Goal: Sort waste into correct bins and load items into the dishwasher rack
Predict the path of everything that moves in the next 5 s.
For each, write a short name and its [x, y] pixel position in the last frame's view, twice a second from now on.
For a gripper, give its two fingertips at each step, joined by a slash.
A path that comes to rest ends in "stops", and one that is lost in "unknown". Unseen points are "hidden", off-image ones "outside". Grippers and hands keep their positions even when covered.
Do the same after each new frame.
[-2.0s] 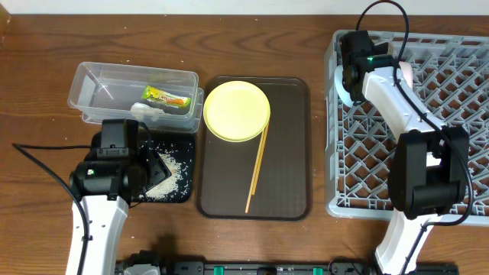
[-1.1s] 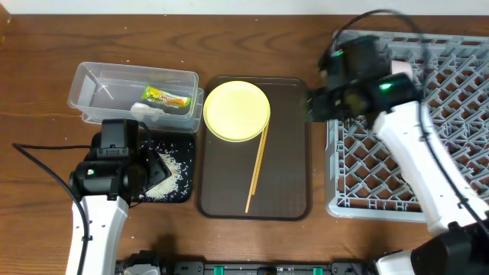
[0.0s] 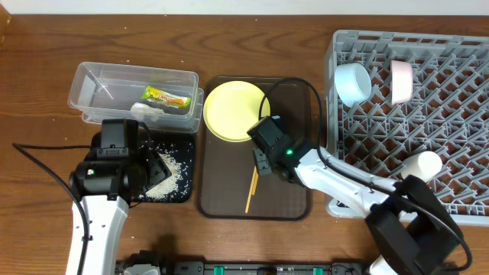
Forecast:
wooden chopstick: [261, 156] [261, 156] [270, 156] [289, 152] [324, 140] [370, 136] [384, 139] [390, 142] stops
robot's right gripper: [261, 158]/[281, 153] [260, 156]/[279, 153] [267, 160]/[283, 157] [287, 161]/[287, 161] [324, 136]/[324, 136] [378, 139]/[378, 139] [387, 144]/[387, 144] [392, 141]/[392, 141] [387, 143]/[394, 142] [378, 140]/[403, 138] [301, 125]/[321, 117]

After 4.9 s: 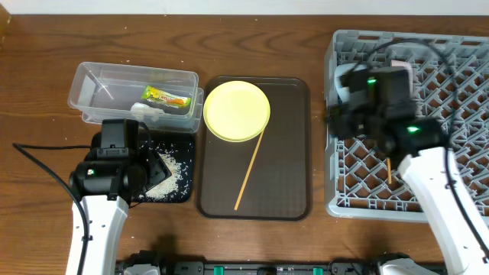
wooden chopstick: [249, 170] [249, 170] [249, 170] [264, 173] [296, 153] [351, 144] [386, 144] [382, 153] stops
robot's right gripper: [316, 118]/[337, 111] [260, 151]/[277, 144] [249, 161]/[266, 158] [268, 163]/[271, 163] [296, 146]/[296, 146] [362, 125]/[362, 125] [392, 128]/[392, 128] [378, 122]/[398, 121] [371, 109]/[389, 108] [369, 117]/[381, 117] [379, 114]/[379, 114]

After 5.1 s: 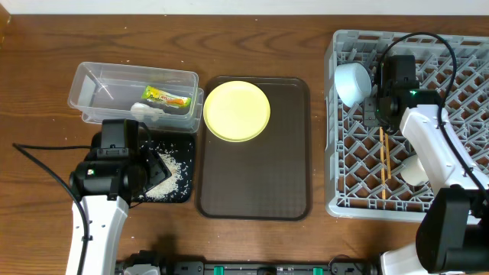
yellow plate: [237, 112] [237, 112] [237, 112] [237, 112] [237, 112] [237, 112] [254, 116] [283, 114] [355, 96] [395, 117] [382, 124]
robot's right gripper: [381, 114]/[381, 114] [386, 108]/[386, 108] [378, 101]/[406, 102] [325, 89]/[348, 85] [260, 107]/[281, 100] [265, 118]/[279, 115] [278, 125]/[278, 125] [317, 98]/[317, 98] [408, 89]/[408, 89] [446, 109]/[446, 109] [406, 109]/[411, 108]

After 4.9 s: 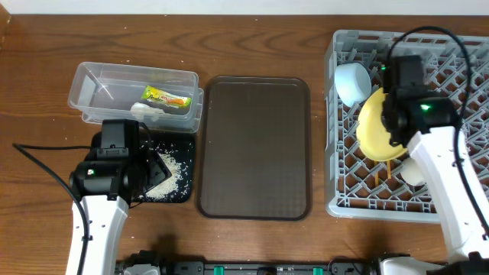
robot's left gripper: [135, 185]/[161, 169] [134, 186]/[161, 169] [153, 176]/[187, 168] [155, 193]/[192, 187] [143, 191]/[182, 186] stops
robot's right gripper: [418, 109]/[418, 109] [374, 112]/[402, 111] [374, 113]/[416, 117] [369, 141]/[409, 147] [372, 158]/[415, 163] [373, 159]/[416, 165] [372, 160]/[414, 166] [364, 159]/[408, 160] [368, 150]/[414, 147] [361, 150]/[407, 145] [352, 158]/[394, 153]

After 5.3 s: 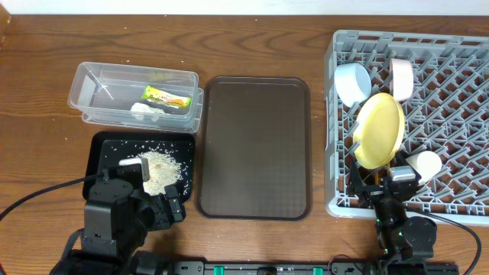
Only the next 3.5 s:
robot's left gripper: [143, 189]/[182, 185] [143, 189]/[182, 185] [137, 188]/[177, 183] [132, 170]/[169, 164] [132, 152]/[171, 151] [139, 156]/[177, 157] stops

